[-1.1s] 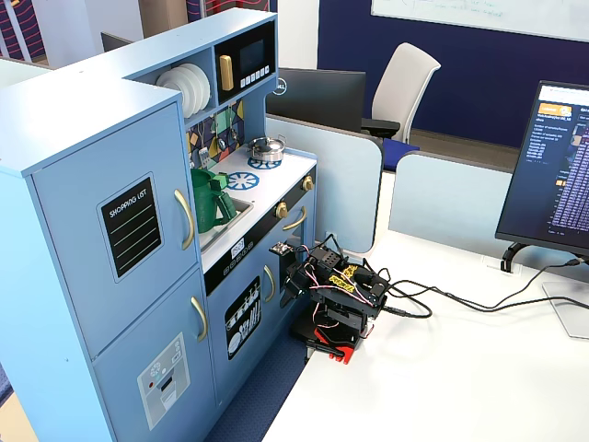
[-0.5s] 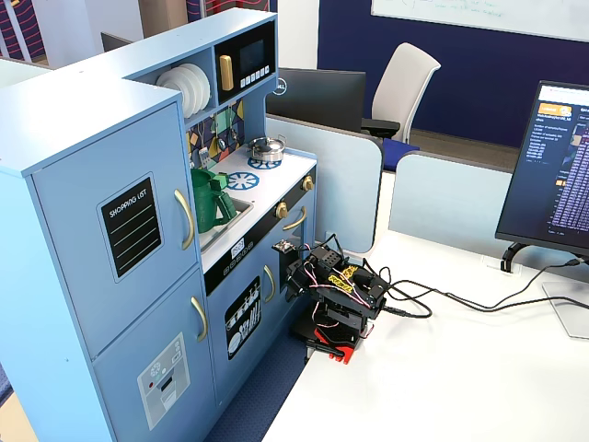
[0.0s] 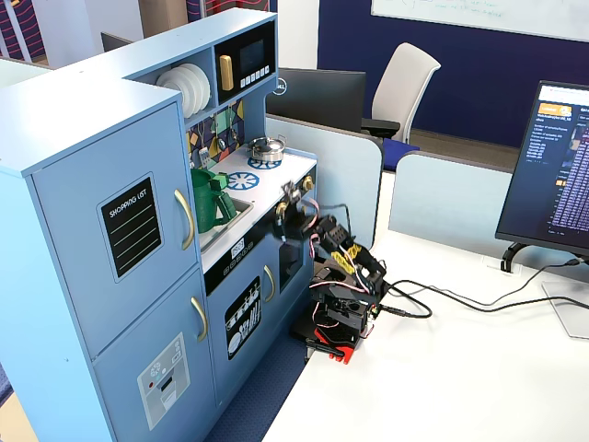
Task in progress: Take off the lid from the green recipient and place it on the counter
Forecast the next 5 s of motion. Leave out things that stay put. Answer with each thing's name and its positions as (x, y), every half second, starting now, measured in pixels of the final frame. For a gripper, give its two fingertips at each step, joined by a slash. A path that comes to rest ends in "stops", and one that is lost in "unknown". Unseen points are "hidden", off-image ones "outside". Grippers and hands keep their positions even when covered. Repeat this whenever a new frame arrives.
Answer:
green lid: (203, 179) (203, 179) (203, 179) (203, 179) (203, 179) (204, 178) (202, 171) (217, 173) (231, 175) (246, 177) (244, 177)
robot gripper: (267, 232)/(270, 228) (227, 198)/(245, 184) (213, 191)/(230, 173) (206, 189)/(224, 172) (202, 189)/(219, 173) (209, 183)/(214, 178) (206, 172)/(212, 167) (222, 174)/(228, 169) (237, 175)/(244, 171) (253, 177)/(260, 173) (256, 189)/(264, 184)

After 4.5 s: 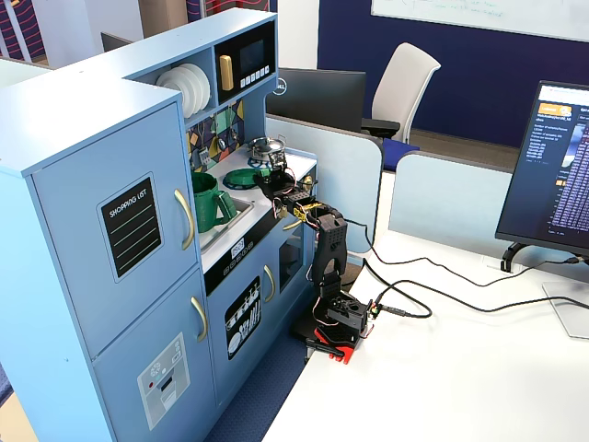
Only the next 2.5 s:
robot gripper: (253, 177)/(260, 173) (256, 189)/(264, 184) (258, 200)/(268, 195) (263, 221)/(272, 216) (275, 276)/(280, 271) (283, 308)/(284, 305)

